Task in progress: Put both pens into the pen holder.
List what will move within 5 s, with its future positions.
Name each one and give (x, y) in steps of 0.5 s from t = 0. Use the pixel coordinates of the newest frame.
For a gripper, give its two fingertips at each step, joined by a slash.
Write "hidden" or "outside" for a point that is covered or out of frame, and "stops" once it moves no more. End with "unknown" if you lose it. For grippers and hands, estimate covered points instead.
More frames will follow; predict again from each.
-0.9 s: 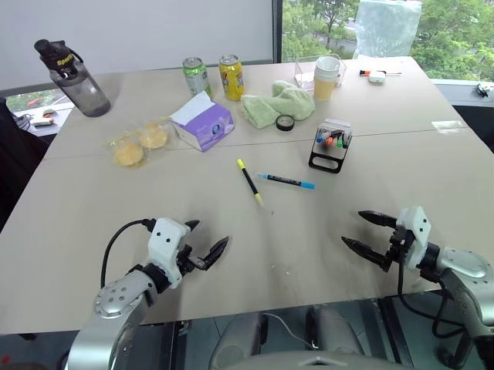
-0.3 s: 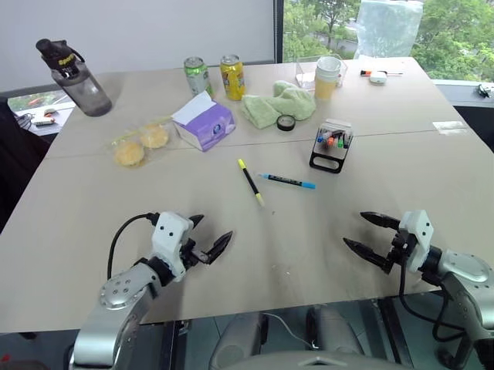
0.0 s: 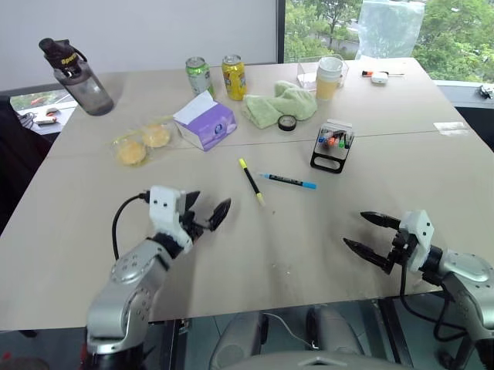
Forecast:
black pen with yellow ends: (251, 183) (251, 183) (251, 183) hidden (227, 189) (280, 183) (285, 183) (312, 179) (323, 159) (333, 140) (334, 142)
left gripper: (201, 191)/(231, 198) (214, 164)/(242, 166) (226, 164)/(255, 163) (219, 167)/(225, 167) (225, 156)/(229, 156) (298, 143)/(303, 144) (303, 143)/(309, 144) (283, 152)/(299, 161) (267, 155)/(286, 172) (252, 158)/(273, 182) (250, 158)/(274, 182)
right gripper: (360, 214)/(343, 238) (353, 206)/(337, 234) (352, 210)/(335, 237) (349, 203)/(332, 232) (338, 191)/(321, 217) (283, 191)/(274, 220) (278, 191)/(276, 197) (299, 183)/(296, 189) (312, 154)/(308, 161) (325, 126)/(320, 133) (333, 112)/(312, 136)

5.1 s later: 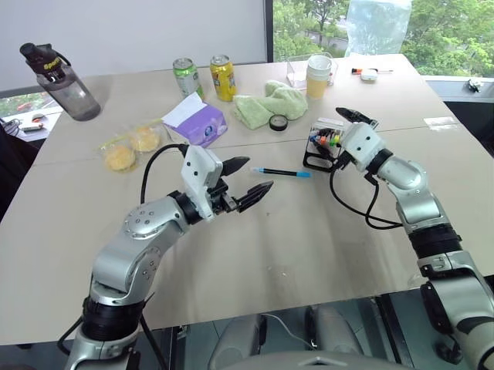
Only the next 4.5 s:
black pen with blue ends: (283, 173) (283, 173) (283, 173) (286, 177) (288, 174) (328, 168) (329, 170) (349, 117) (323, 128) (323, 135)
left gripper: (250, 158)/(273, 182) (253, 150)/(272, 170) (273, 160)/(280, 183) (277, 176)/(279, 183) (276, 177)/(277, 180) (312, 177)/(312, 183) (319, 182)/(319, 186) (283, 170)/(293, 193) (265, 165)/(282, 187) (250, 160)/(269, 181)
right gripper: (335, 109)/(310, 137) (338, 141)/(316, 169) (345, 183)/(326, 210) (357, 193)/(337, 219) (346, 185)/(325, 208) (316, 167)/(298, 183) (316, 167)/(312, 170) (340, 109)/(332, 116) (316, 113)/(310, 120) (328, 102)/(306, 131)

